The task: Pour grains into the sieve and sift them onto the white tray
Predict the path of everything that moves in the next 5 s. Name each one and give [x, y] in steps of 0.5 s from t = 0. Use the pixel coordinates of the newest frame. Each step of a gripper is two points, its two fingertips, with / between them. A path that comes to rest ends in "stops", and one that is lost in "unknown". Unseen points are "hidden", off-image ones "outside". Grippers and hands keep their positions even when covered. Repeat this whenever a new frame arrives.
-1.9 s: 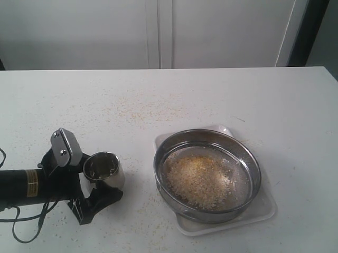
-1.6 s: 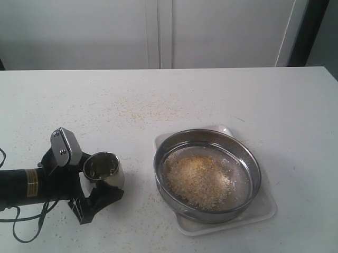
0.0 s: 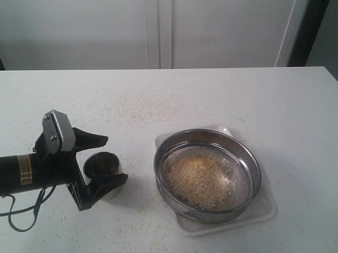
robot's left gripper: [109, 143]/[130, 177] [97, 118]/[123, 150] [88, 129]/[90, 130] [17, 130]/[20, 129] outside outside outside/[0, 192] outside outside outside outside

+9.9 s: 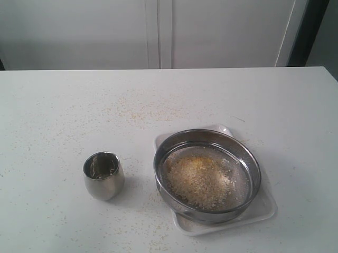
robot's right gripper: outside outside outside outside [313, 155]/[313, 155] [268, 159]/[271, 159] [249, 161]/[259, 161] [248, 167]/[257, 166] [247, 173]/[256, 173] [251, 174]/[253, 174] [250, 173]/[252, 173]

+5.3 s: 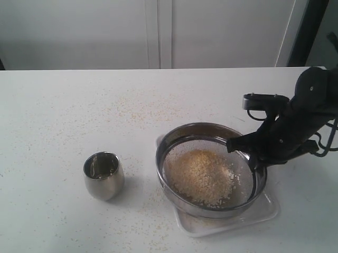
round metal sieve: [211, 170] [214, 160] [227, 155] [217, 157] [215, 157] [215, 162] [215, 158] [215, 153] [215, 162] [212, 168] [209, 153]
robot's right gripper: [252, 165]/[255, 165] [257, 154]/[259, 154] [267, 158]/[269, 159] [260, 158]/[262, 158] [256, 160]/[258, 161] [258, 155]/[260, 156] [254, 153]/[256, 153] [258, 156]/[260, 156] [259, 158]/[262, 158] [256, 158]/[258, 158] [251, 156]/[253, 156]

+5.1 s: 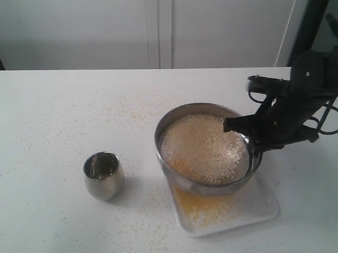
round metal sieve: [209, 149] [206, 158] [209, 163] [210, 159] [215, 150] [216, 149] [219, 162] [214, 150] [214, 146] [216, 152] [216, 143]
robot's right gripper: [249, 151]/[251, 151] [253, 154]/[255, 154] [255, 152]/[258, 152] [255, 154]/[258, 154] [262, 152]/[265, 152] [261, 147]/[264, 147] [258, 149]/[260, 149] [256, 143]/[258, 143] [258, 139]/[260, 139] stops

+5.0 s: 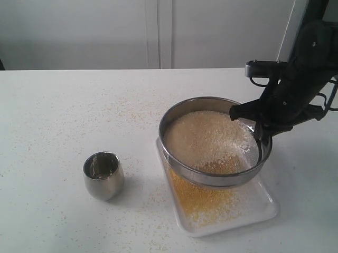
round metal sieve: [215, 142] [219, 147] [219, 148] [217, 148] [215, 148] [212, 148] [212, 157] [213, 152] [215, 157] [214, 163] [212, 159]
robot's right gripper: [257, 139]/[259, 139] [265, 149]/[267, 148] [259, 138]/[262, 138] [265, 144]/[267, 143] [266, 153]/[268, 153] [257, 153]/[259, 153] [251, 152]/[253, 152] [260, 158]/[262, 158] [252, 146]/[255, 146] [259, 159]/[261, 159] [254, 161]/[256, 162]

